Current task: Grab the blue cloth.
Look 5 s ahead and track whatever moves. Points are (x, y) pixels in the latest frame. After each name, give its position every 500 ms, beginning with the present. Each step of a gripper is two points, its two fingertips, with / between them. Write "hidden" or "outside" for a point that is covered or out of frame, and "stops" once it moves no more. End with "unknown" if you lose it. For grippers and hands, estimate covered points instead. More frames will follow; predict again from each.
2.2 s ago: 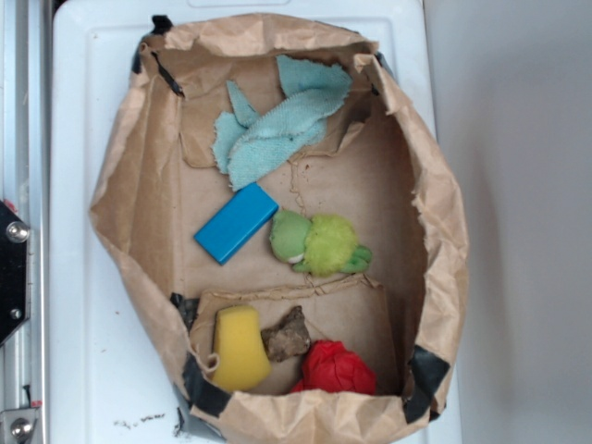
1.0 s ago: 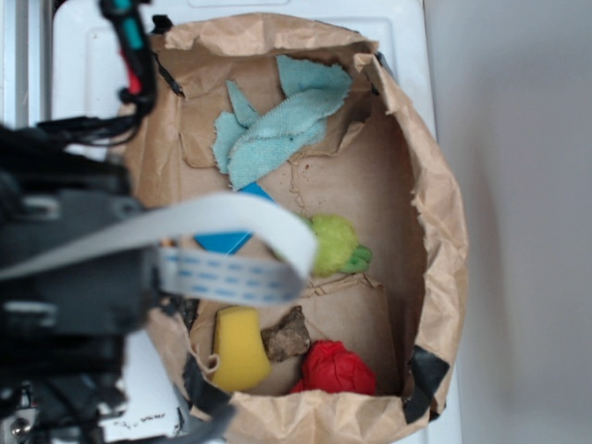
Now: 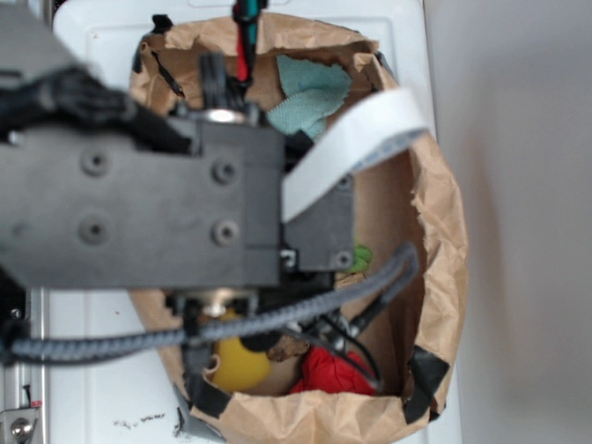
black robot gripper: (259, 180)/(313, 270) (271, 163)/(322, 244) (273, 159)/(324, 239) (294, 154)/(341, 225) (320, 166)/(359, 231) (346, 140)/(382, 200) (344, 126)/(377, 185) (331, 126)/(364, 185) (322, 105)/(359, 166) (306, 89)/(345, 151) (320, 81)/(359, 142)

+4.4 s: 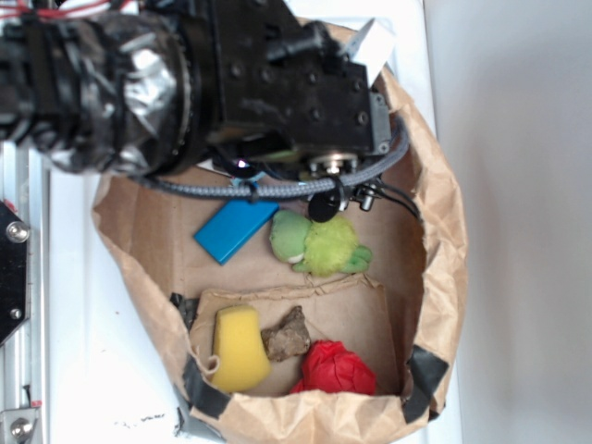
black robot gripper: (303, 91)/(342, 153) (317, 83)/(356, 144) (318, 78)/(357, 140) (299, 79)/(339, 142) (280, 80)/(321, 144) (265, 81)/(307, 146) (264, 83)/(306, 148) (260, 83)/(303, 148) (255, 83)/(300, 147) stops

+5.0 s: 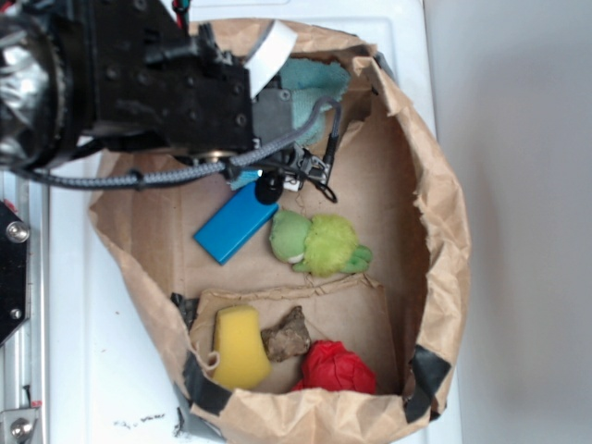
light blue cloth: (278, 118) (278, 118) (278, 118) (278, 118) (278, 118) (278, 118) (278, 118) (280, 119) (285, 119) (291, 120) (296, 120)
black robot gripper: (255, 87)/(300, 152) (255, 87)/(300, 151) (255, 85)/(300, 150) (257, 84)/(300, 147) (257, 83)/(300, 146) (259, 85)/(300, 145) (261, 86)/(300, 144) (265, 90)/(300, 143) (277, 104)/(304, 143) (289, 117)/(307, 144) (300, 128)/(310, 143)

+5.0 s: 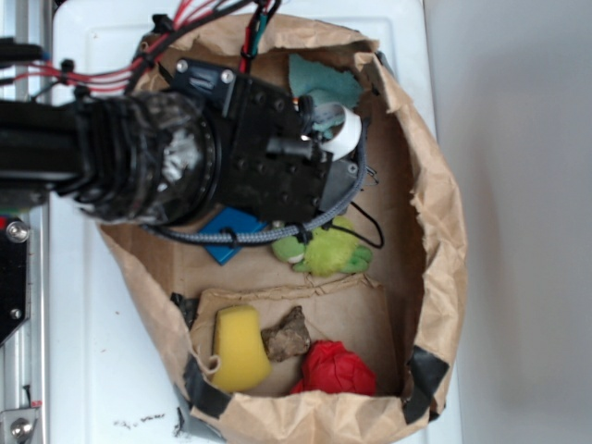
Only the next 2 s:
light blue cloth: (296, 120) (292, 123) (289, 132) (281, 145) (293, 148)
black robot gripper: (300, 128)/(310, 143) (293, 131)/(303, 146) (283, 142)/(293, 157) (262, 154)/(273, 169) (264, 151)/(277, 167)

